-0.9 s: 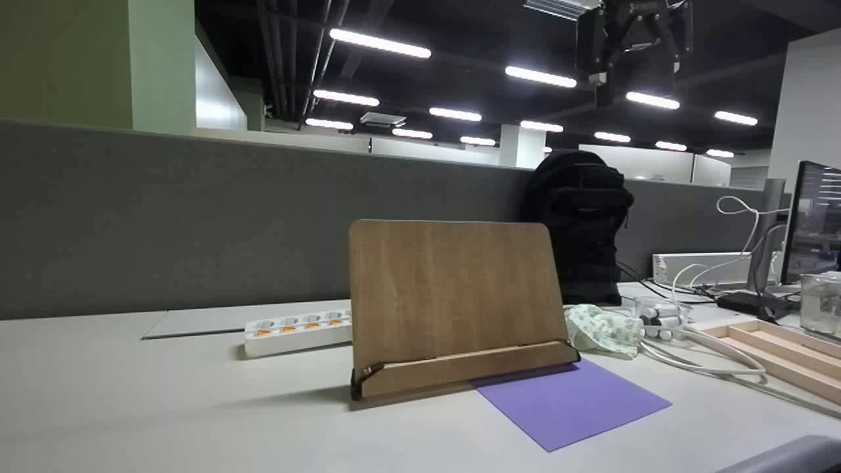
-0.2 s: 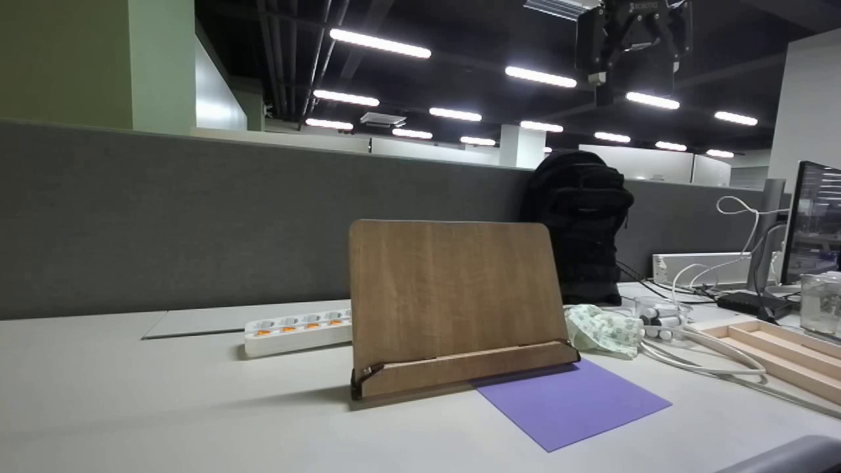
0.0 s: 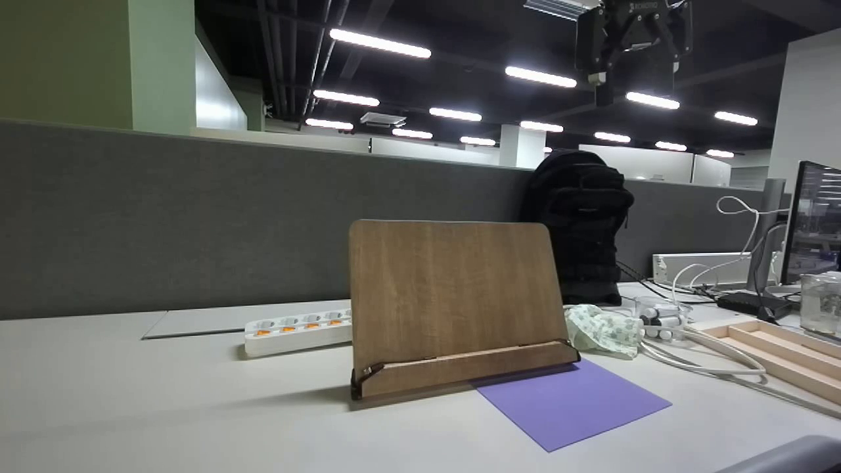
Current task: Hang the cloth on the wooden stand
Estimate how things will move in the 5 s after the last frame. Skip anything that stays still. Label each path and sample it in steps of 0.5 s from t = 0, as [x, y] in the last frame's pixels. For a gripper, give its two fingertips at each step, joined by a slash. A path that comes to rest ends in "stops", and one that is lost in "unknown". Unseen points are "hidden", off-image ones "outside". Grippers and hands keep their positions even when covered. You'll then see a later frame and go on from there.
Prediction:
black robot gripper: [603, 105]/[683, 88] [617, 125]/[701, 109] [640, 163]/[706, 156] [604, 181]/[665, 175] [596, 201]/[654, 196] [589, 221]/[645, 217] [582, 240]/[636, 238] [573, 274]/[626, 268] [572, 290]/[621, 282] [569, 293]/[616, 291] [569, 295]/[615, 295]

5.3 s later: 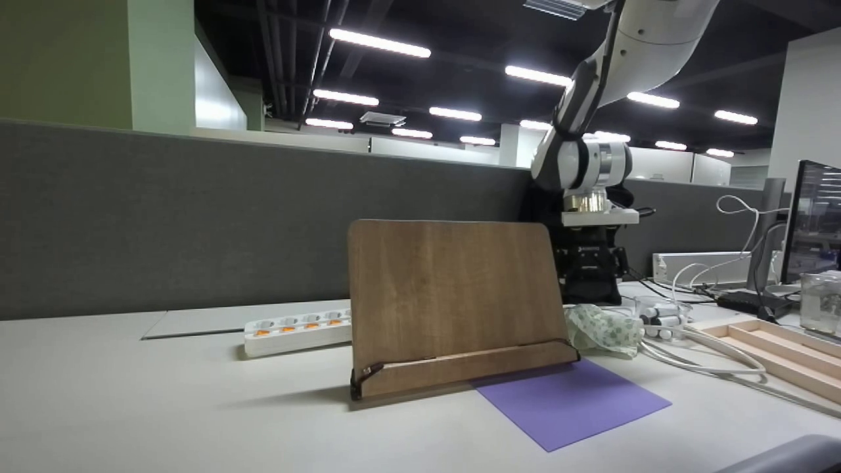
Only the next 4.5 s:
green patterned cloth: [602, 330] [602, 330] [602, 330] [600, 326] [593, 314] [559, 275] [528, 246] [501, 220] [495, 224] [491, 255]
black robot gripper: [569, 296]/[615, 297] [560, 308]/[602, 306] [560, 313]/[590, 313] [570, 302]/[582, 303] [570, 265]/[577, 265] [549, 209]/[557, 209] [528, 185]/[535, 185] [518, 173]/[523, 169] [524, 188]/[533, 181] [526, 222]/[547, 213]

